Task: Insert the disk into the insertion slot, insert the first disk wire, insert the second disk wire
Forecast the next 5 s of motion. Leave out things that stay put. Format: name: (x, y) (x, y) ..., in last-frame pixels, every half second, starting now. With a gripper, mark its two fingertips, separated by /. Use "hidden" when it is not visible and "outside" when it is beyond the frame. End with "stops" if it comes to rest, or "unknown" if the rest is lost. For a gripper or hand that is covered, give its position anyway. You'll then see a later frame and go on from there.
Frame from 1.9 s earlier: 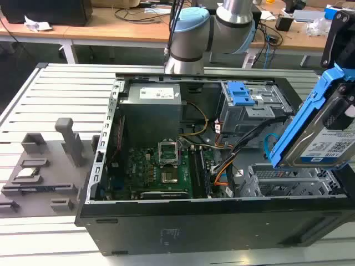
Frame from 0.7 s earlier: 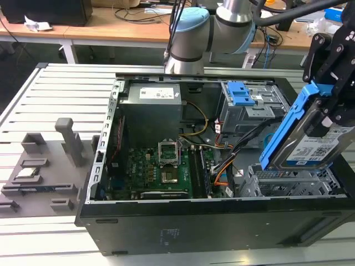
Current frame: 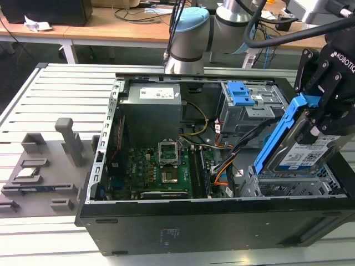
hard disk in blue caddy: (302, 139) (299, 144) (296, 147) (292, 152) (289, 156) (288, 158) (285, 165) (277, 181) (275, 185) stops
black two-finger gripper: (303, 142)/(300, 135) (299, 148)/(296, 140) (296, 152)/(293, 145) (293, 157)/(289, 149) (290, 161)/(287, 154) (289, 164)/(285, 156) (289, 165)/(284, 154) (289, 166)/(281, 149) (288, 164)/(281, 149) (287, 161)/(282, 151) (285, 159)/(282, 153)

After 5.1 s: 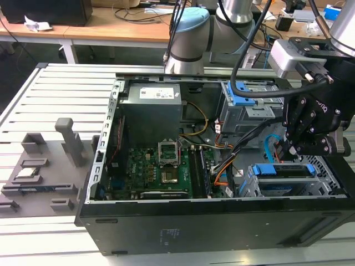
black two-finger gripper: (285, 158)/(282, 154) (285, 158)/(283, 154) (286, 158)/(283, 154) (289, 157)/(286, 152) (292, 152)/(289, 147) (293, 144)/(290, 139) (293, 139)/(291, 134) (293, 139)/(291, 134) (295, 142)/(289, 130) stops

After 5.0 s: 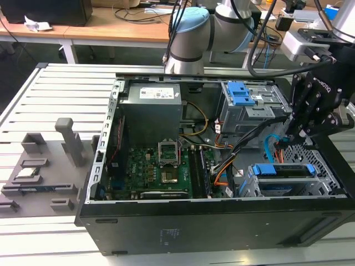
black two-finger gripper: (295, 144)/(288, 129) (294, 145)/(287, 131) (293, 147)/(286, 132) (292, 148)/(285, 133) (292, 148)/(285, 134) (291, 147)/(286, 136) (291, 146)/(287, 139) (290, 145)/(287, 140) (292, 149)/(289, 144) (295, 155)/(292, 150) (297, 160)/(295, 155)

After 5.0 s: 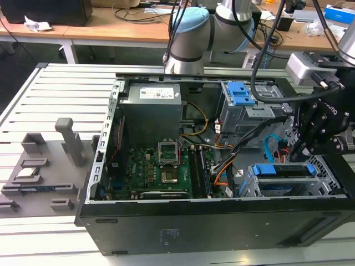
black two-finger gripper: (297, 160)/(295, 155) (299, 162)/(296, 157) (299, 164)/(296, 159) (298, 166)/(296, 161) (298, 167)/(295, 162) (297, 169)/(294, 164) (296, 171)/(293, 166) (299, 165)/(297, 161) (302, 158)/(299, 153) (306, 151)/(303, 146) (307, 149)/(304, 144)

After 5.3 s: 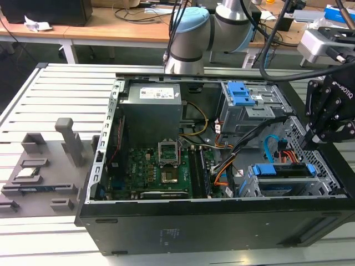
black two-finger gripper: (308, 149)/(305, 144) (308, 149)/(305, 144) (309, 151)/(304, 141) (310, 153)/(302, 139) (309, 153)/(301, 139) (304, 153)/(296, 138) (297, 152)/(289, 138) (290, 151)/(283, 137) (284, 151)/(277, 137) (280, 149)/(276, 141) (279, 148)/(277, 142)

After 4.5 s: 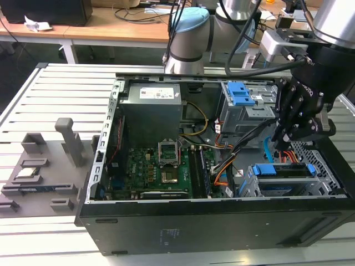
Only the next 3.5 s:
black two-finger gripper: (280, 149)/(276, 141) (279, 148)/(277, 142) (279, 147)/(277, 142) (279, 147)/(277, 142) (280, 152)/(278, 147) (282, 156)/(280, 151) (283, 161)/(281, 156) (285, 166)/(282, 161)

